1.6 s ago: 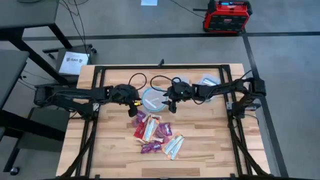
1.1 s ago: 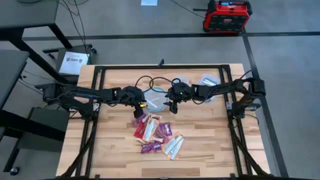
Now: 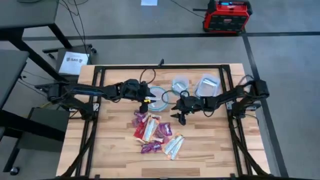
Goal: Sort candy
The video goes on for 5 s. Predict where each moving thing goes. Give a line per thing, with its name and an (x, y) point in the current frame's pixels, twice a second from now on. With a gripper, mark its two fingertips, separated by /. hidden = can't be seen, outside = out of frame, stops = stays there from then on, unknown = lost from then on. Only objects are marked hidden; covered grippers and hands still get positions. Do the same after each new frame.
left gripper: (155, 102)/(155, 96) (157, 103)/(157, 98) (158, 105)/(159, 100) (158, 106)/(159, 101) (158, 107)/(158, 102) (157, 107)/(158, 102) (154, 107)/(155, 103) (151, 107)/(151, 103) (151, 107)/(151, 103) (156, 107)/(157, 103) (158, 107)/(159, 102)
right gripper: (170, 116)/(171, 109) (166, 114)/(168, 108) (163, 113)/(164, 106) (162, 113)/(164, 107) (163, 116)/(164, 110) (166, 118)/(166, 111) (166, 119)/(166, 112) (164, 119)/(164, 112) stops

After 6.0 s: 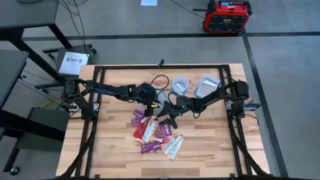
left gripper: (159, 107)/(161, 102) (154, 110)/(154, 105) (146, 114)/(146, 109) (142, 106)/(142, 102) (143, 109)/(143, 105) (145, 105)/(145, 101) (149, 101)/(149, 97) (157, 108)/(157, 104) (162, 109)/(163, 105) stops
right gripper: (158, 123)/(156, 116) (164, 118)/(163, 110) (159, 103)/(160, 96) (162, 113)/(162, 105) (168, 109)/(168, 101) (168, 117)/(168, 109) (169, 120)/(169, 113) (163, 117)/(165, 110) (163, 120)/(165, 113) (167, 124)/(165, 118) (164, 119)/(163, 114)

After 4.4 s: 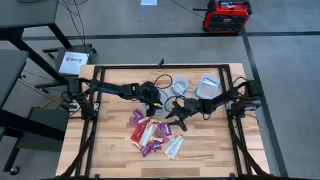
round lid with teal rim: (155, 101) (155, 101) (155, 102) (156, 100) (155, 87) (149, 67) (144, 78) (144, 72) (143, 79) (147, 92) (149, 100)
large round clear container: (155, 102) (155, 103) (155, 103) (155, 104) (154, 106) (155, 107) (155, 107) (155, 107) (157, 108) (165, 112) (165, 112)
left gripper: (162, 109)/(163, 105) (161, 109)/(162, 105) (160, 110)/(160, 106) (158, 108)/(159, 104) (151, 100)/(152, 95) (136, 91)/(135, 82) (137, 93)/(137, 87) stops
right gripper: (167, 125)/(165, 118) (165, 120)/(163, 115) (162, 115)/(162, 111) (160, 108)/(160, 105) (158, 88)/(158, 86) (154, 71)/(155, 68) (144, 77)/(144, 74) (147, 73)/(147, 70) (144, 79)/(144, 75) (152, 81)/(153, 73) (162, 84)/(163, 78)

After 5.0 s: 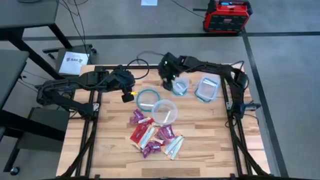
large round clear container: (165, 112) (165, 112) (159, 108) (153, 103) (148, 98) stops
left gripper: (137, 93)/(137, 87) (137, 93)/(137, 87) (137, 93)/(137, 87) (137, 94)/(136, 87) (136, 94)/(136, 87) (135, 109)/(135, 101) (135, 129)/(138, 119) (140, 135)/(143, 123) (145, 137)/(149, 124) (147, 135)/(151, 123) (147, 135)/(151, 123)
right gripper: (162, 84)/(163, 78) (167, 101)/(168, 95) (161, 100)/(162, 95) (159, 94)/(160, 89) (161, 89)/(162, 82) (170, 111)/(171, 102) (173, 130)/(173, 121) (173, 133)/(172, 124) (173, 133)/(172, 125) (182, 145)/(177, 136) (173, 146)/(170, 140)

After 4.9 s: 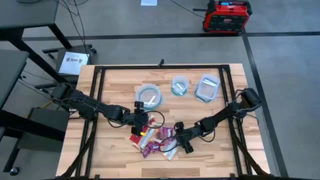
orange and white candy bar: (172, 145) (173, 143) (188, 100) (205, 89) stops
orange and white candy bar: (175, 149) (175, 147) (175, 146) (175, 145) (175, 145) (175, 145) (175, 146) (175, 146) (175, 146) (186, 126) (196, 106)
left gripper: (147, 135)/(151, 123) (147, 135)/(151, 123) (145, 128)/(147, 123) (145, 124)/(146, 119) stops
right gripper: (173, 147)/(169, 140) (175, 143)/(173, 140) (195, 102)/(195, 99) (202, 92)/(202, 89) (201, 92)/(201, 87) (200, 92)/(200, 85) (192, 110)/(191, 104) (184, 129)/(182, 123) (176, 148)/(172, 143) (186, 129)/(183, 124) (195, 108)/(194, 105)

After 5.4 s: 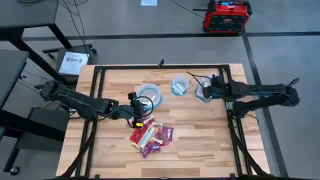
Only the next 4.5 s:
orange and white candy bar: (147, 136) (147, 136) (147, 136) (147, 136) (147, 136) (147, 135) (150, 130) stops
left gripper: (145, 125)/(146, 119) (144, 126)/(145, 120) (144, 125)/(145, 119) (143, 123)/(144, 117) (135, 118)/(138, 111) stops
right gripper: (203, 91)/(203, 89) (200, 95)/(202, 89) (188, 109)/(190, 101) (165, 130)/(164, 122) (152, 135)/(148, 129) (151, 132)/(149, 129) (155, 127)/(154, 124) (182, 106)/(182, 103) (201, 96)/(201, 93) (201, 93)/(201, 90)

